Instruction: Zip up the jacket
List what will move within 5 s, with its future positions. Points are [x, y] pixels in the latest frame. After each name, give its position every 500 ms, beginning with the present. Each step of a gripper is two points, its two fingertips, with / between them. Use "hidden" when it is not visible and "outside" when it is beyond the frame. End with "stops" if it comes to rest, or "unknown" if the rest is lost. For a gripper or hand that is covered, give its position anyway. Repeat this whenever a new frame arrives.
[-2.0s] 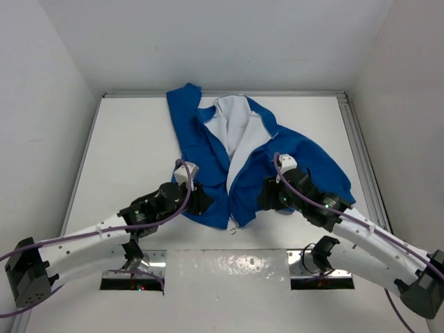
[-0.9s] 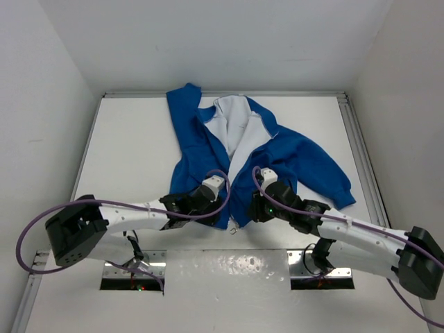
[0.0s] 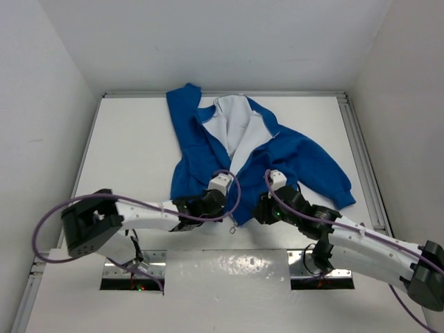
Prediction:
robot's left gripper: [222, 207]/[222, 207] [216, 195]/[216, 195] [208, 187]/[208, 187] [211, 190]/[211, 190] [209, 189]/[209, 189] [206, 191]/[210, 191] [205, 190]/[209, 190] [206, 191]/[212, 192] [209, 196]/[215, 197] [215, 195]/[215, 195] [208, 195]/[208, 195]
robot's right gripper: [252, 212]/[255, 211] [227, 200]/[236, 198] [217, 198]/[223, 199] [213, 195]/[215, 195] [212, 195]/[213, 195] [209, 190]/[209, 190] [213, 193]/[213, 193] [214, 190]/[214, 190] [215, 189]/[215, 189] [215, 189]/[215, 189] [228, 194]/[237, 184]

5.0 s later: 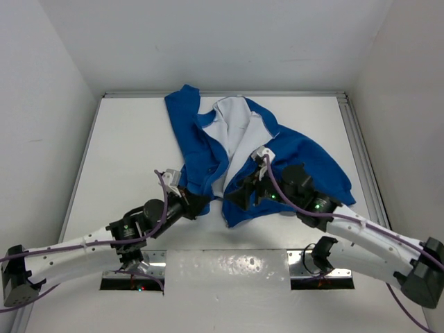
robot's left gripper: [208, 195]/[208, 195] [207, 187]/[207, 187] [203, 182]/[203, 182] [202, 185]/[202, 185] [200, 183]/[200, 183] [200, 184]/[200, 184] [201, 185]/[201, 185] [204, 182]/[204, 182] [207, 174]/[207, 174] [208, 176]/[208, 176] [211, 181]/[211, 181]
robot's right gripper: [226, 194]/[235, 183] [235, 211]/[235, 211] [229, 219]/[237, 214] [228, 216]/[236, 212] [234, 211]/[234, 211] [226, 220]/[234, 215] [227, 215]/[228, 214] [226, 199]/[226, 199] [222, 190]/[222, 190] [223, 184]/[223, 184] [224, 183]/[224, 183]

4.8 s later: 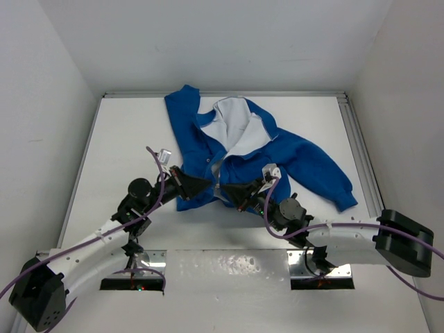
blue jacket with white lining: [250, 156] [250, 156] [250, 156] [250, 157] [250, 158] [250, 159] [250, 160] [249, 163] [248, 165] stops
robot's left gripper: [210, 180]/[210, 180] [211, 181]/[211, 181] [212, 183]/[212, 183] [212, 187]/[212, 187] [210, 191]/[210, 191] [208, 194]/[208, 194] [209, 198]/[209, 198] [213, 216]/[213, 216] [210, 228]/[210, 228] [214, 227]/[214, 227] [214, 228]/[214, 228]
robot's right gripper: [223, 184]/[223, 184] [224, 183]/[224, 183] [224, 183]/[224, 183] [222, 183]/[222, 183] [216, 184]/[216, 184] [211, 182]/[211, 182] [214, 184]/[214, 184] [223, 203]/[224, 203] [230, 209]/[230, 209] [226, 237]/[230, 235] [218, 233]/[222, 230]

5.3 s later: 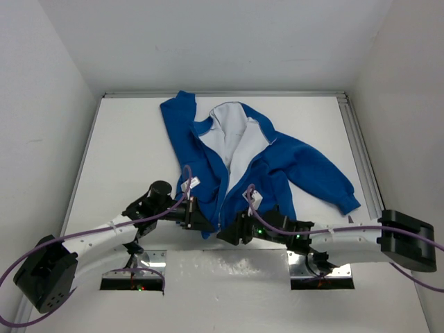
robot's left gripper: [214, 228]/[214, 228] [214, 228]/[214, 228] [214, 229]/[214, 229] [213, 229]/[213, 229] [213, 229]/[213, 229] [212, 230]/[212, 230] [211, 230]/[211, 230] [212, 232]/[212, 232] [211, 222]/[211, 222] [205, 226]/[205, 226] [197, 226]/[202, 227]
robot's right gripper: [218, 234]/[224, 231] [217, 239]/[223, 237] [212, 238]/[217, 236] [211, 238]/[217, 235] [212, 236]/[217, 233] [214, 236]/[216, 235] [217, 238]/[217, 238] [213, 232]/[213, 232] [219, 196]/[219, 196] [234, 136]/[234, 136] [236, 195]/[240, 194]

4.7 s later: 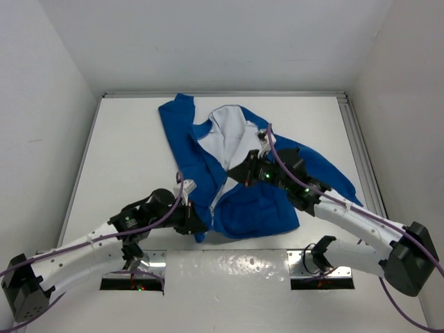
blue jacket with white lining: [250, 173] [249, 173] [248, 171] [257, 174] [261, 175] stops
robot's left gripper: [206, 227]/[206, 227] [183, 216]/[195, 214] [187, 208]/[187, 208] [209, 153]/[211, 153] [188, 169]/[196, 168] [187, 195]/[187, 195] [183, 209]/[187, 207] [187, 189]/[190, 187] [193, 185]/[198, 184] [196, 191]/[196, 191] [184, 214]/[184, 214]
robot's right gripper: [227, 171]/[227, 171] [245, 204]/[259, 203] [263, 210]/[274, 210] [254, 229]/[254, 229] [255, 224]/[265, 221] [247, 214]/[247, 214] [226, 209]/[226, 209] [228, 215]/[228, 215] [222, 210]/[226, 207] [216, 198]/[224, 193] [219, 205]/[222, 204]

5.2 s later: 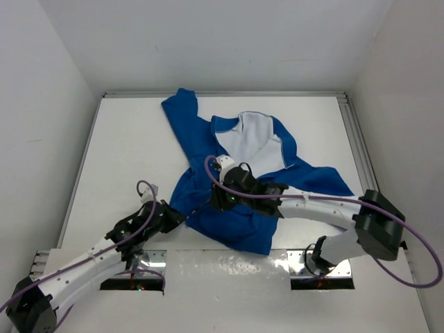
robot's left gripper: [183, 216]/[183, 216] [185, 214]/[185, 214] [184, 213]/[184, 213] [187, 212]/[187, 212] [185, 212]/[185, 212] [178, 209]/[178, 209] stops
robot's right gripper: [210, 201]/[215, 198] [195, 210]/[204, 205] [185, 210]/[196, 205] [183, 210]/[193, 202] [179, 209]/[186, 204] [200, 213]/[201, 210] [202, 207]/[202, 207] [191, 208]/[197, 203] stops

